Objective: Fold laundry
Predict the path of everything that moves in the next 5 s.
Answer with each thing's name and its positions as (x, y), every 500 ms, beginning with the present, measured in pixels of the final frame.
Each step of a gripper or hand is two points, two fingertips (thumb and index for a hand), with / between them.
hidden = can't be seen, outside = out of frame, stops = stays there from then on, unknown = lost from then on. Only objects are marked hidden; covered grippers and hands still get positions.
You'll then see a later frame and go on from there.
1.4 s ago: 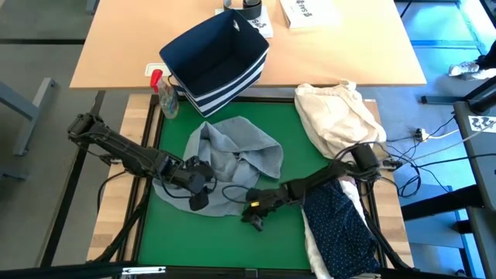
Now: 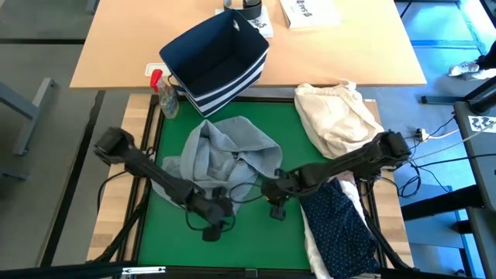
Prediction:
light blue jeans: (220, 164) (219, 163) (219, 161) (220, 177) (217, 181) (213, 161) (217, 158) (220, 160) (224, 158) (221, 149) (215, 143)
robot's left gripper: (231, 214)/(230, 224) (231, 209)/(230, 217) (224, 203)/(224, 204) (207, 178)/(207, 179) (169, 137)/(169, 137) (174, 115)/(174, 115) (173, 113)/(173, 113) (173, 114)/(173, 114) (173, 113)/(173, 114) (175, 97)/(175, 97) (175, 97)/(175, 97)
robot's right gripper: (267, 202)/(268, 198) (270, 197)/(271, 193) (271, 196)/(272, 192) (263, 183)/(263, 178) (269, 166)/(271, 155) (265, 182)/(268, 167) (281, 188)/(285, 173) (294, 191)/(300, 176) (308, 194)/(314, 180) (307, 184)/(314, 170) (294, 187)/(301, 173)

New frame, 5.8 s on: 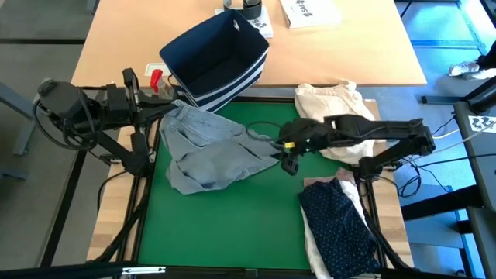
light blue jeans: (214, 148) (221, 138) (227, 129) (246, 129) (273, 137) (294, 143) (292, 144) (291, 145) (290, 147) stops
robot's left gripper: (177, 104)/(177, 104) (177, 103)/(177, 105) (163, 103)/(163, 105) (77, 26)/(78, 28) (164, 31)/(165, 32) (212, 88)/(215, 93) (231, 123)/(236, 134) (241, 135)/(243, 143) (246, 142)/(249, 148) (248, 139)/(250, 144) (243, 132)/(243, 137)
robot's right gripper: (273, 158)/(276, 146) (271, 163)/(272, 157) (284, 132)/(284, 132) (347, 59)/(348, 58) (347, 62)/(348, 60) (320, 84)/(321, 82) (317, 88)/(317, 86) (313, 90)/(314, 88) (306, 93)/(307, 91) (306, 95)/(307, 93) (307, 97)/(307, 95)

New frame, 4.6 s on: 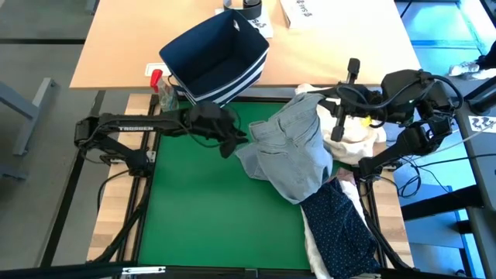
light blue jeans: (290, 149) (290, 149) (290, 149) (290, 149) (286, 146) (265, 132) (237, 93) (243, 87) (245, 108) (243, 134) (236, 163)
robot's left gripper: (247, 136)/(248, 142) (242, 134)/(242, 139) (247, 135)/(248, 140) (264, 128)/(264, 137) (264, 135)/(264, 136) (225, 113)/(224, 114) (131, 40)/(130, 42) (105, 13)/(104, 16) (154, 12)/(155, 14) (194, 71)/(195, 73) (186, 120)/(186, 121)
robot's right gripper: (306, 97)/(307, 95) (307, 97)/(307, 95) (307, 97)/(307, 95) (307, 97)/(307, 95) (307, 99)/(307, 97) (308, 93)/(308, 91) (348, 29)/(349, 27) (412, 23)/(411, 20) (357, 34)/(358, 32) (297, 96)/(298, 95) (288, 141)/(288, 139)

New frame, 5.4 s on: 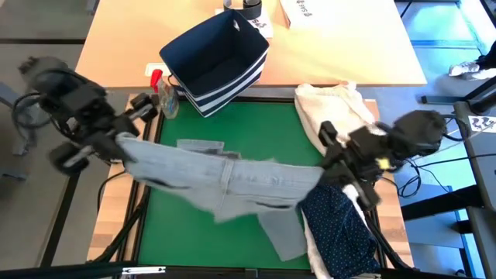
light blue jeans: (231, 186) (242, 189) (245, 184) (237, 222) (259, 225) (242, 203) (234, 206) (233, 214) stops
robot's left gripper: (137, 158)/(135, 160) (143, 200)/(140, 202) (209, 132)/(209, 133) (122, 255)/(119, 259) (224, 214)/(224, 217) (208, 141)/(209, 143) (213, 138)/(214, 139) (245, 158)/(246, 159) (245, 153)/(246, 154) (244, 150)/(244, 151) (244, 149)/(245, 150)
robot's right gripper: (304, 182)/(303, 180) (329, 179)/(328, 177) (321, 139)/(321, 137) (372, 231)/(369, 229) (357, 215)/(355, 213) (299, 159)/(299, 158) (269, 144)/(269, 143) (252, 153)/(252, 152) (246, 157)/(247, 150) (239, 152)/(243, 146) (240, 152)/(242, 147)

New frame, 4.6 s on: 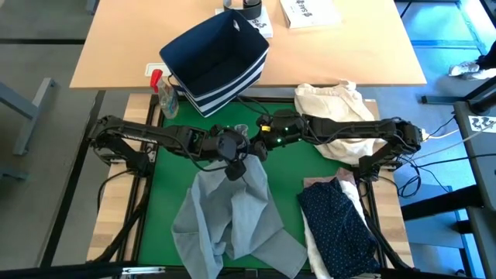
light blue jeans: (233, 212) (233, 212) (233, 211) (232, 211) (233, 209) (236, 207) (239, 202) (243, 197) stops
robot's left gripper: (243, 149)/(244, 150) (245, 148)/(245, 149) (245, 145)/(245, 146) (243, 144)/(244, 145) (243, 148)/(244, 151) (223, 133)/(225, 141) (211, 121)/(213, 131) (238, 122)/(238, 137) (216, 101)/(218, 116) (226, 105)/(225, 121) (237, 123)/(232, 139)
robot's right gripper: (239, 152)/(242, 147) (240, 151)/(242, 146) (236, 142)/(240, 137) (237, 140)/(238, 138) (238, 141)/(238, 140) (243, 144)/(243, 143) (267, 143)/(266, 141) (285, 135)/(284, 133) stops

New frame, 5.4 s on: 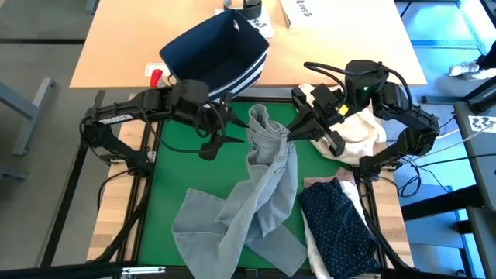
light blue jeans: (247, 201) (242, 196) (240, 188) (239, 180) (241, 186) (246, 188) (251, 170) (255, 147) (257, 145) stops
human hand: outside outside outside outside outside outside outside (327, 252)/(341, 243) (323, 226)/(338, 216) (321, 211)/(336, 199) outside
robot's left gripper: (248, 129)/(244, 142) (242, 104)/(242, 104) (195, 57)/(195, 57) (195, 92)/(195, 92) (181, 101)/(181, 101) (206, 95)/(206, 96) (204, 112)/(204, 112) (217, 106)/(217, 106) (222, 100)/(222, 100) (215, 96)/(218, 101) (221, 135)/(221, 141)
robot's right gripper: (284, 138)/(283, 136) (284, 138)/(283, 137) (279, 99)/(278, 96) (283, 148)/(281, 146) (287, 178)/(285, 177) (263, 129)/(263, 128) (281, 75)/(282, 74) (300, 40)/(301, 39) (303, 40)/(305, 40) (299, 45)/(307, 42) (265, 96)/(271, 87)

